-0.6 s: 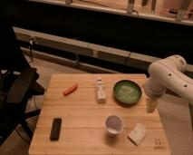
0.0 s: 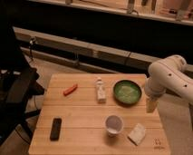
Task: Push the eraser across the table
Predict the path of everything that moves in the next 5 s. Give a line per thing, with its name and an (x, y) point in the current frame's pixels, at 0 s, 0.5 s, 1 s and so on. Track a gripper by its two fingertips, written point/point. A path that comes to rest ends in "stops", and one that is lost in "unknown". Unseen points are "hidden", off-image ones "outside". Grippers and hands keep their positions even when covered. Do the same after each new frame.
robot gripper: (149, 112)/(144, 88) (148, 112)/(142, 88) (147, 112)/(141, 87) (146, 111)/(139, 87) (145, 111)/(138, 87) (145, 111)/(137, 87) (144, 111)/(135, 86) (143, 110)/(134, 86) (142, 110)/(133, 86) (141, 110)/(131, 86) (140, 110)/(130, 86)

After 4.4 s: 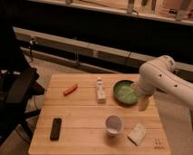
robot gripper: (141, 110)/(131, 86) (140, 110)/(130, 86) (139, 110)/(128, 86) (138, 110)/(127, 86) (137, 110)/(125, 87) (136, 110)/(124, 87) (135, 110)/(122, 87) (134, 110)/(121, 88) (132, 110)/(119, 88) (131, 110)/(118, 88) (130, 110)/(116, 88)

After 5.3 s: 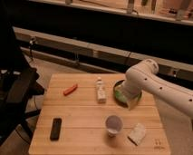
robot gripper: (130, 110)/(116, 88) (125, 110)/(112, 91) (120, 111)/(109, 94) (116, 111)/(105, 97) (111, 112)/(102, 100) (106, 112)/(98, 102) (102, 113)/(95, 105) (97, 114)/(92, 108) (92, 114)/(88, 111) (88, 115)/(85, 113) (85, 115)/(82, 115)

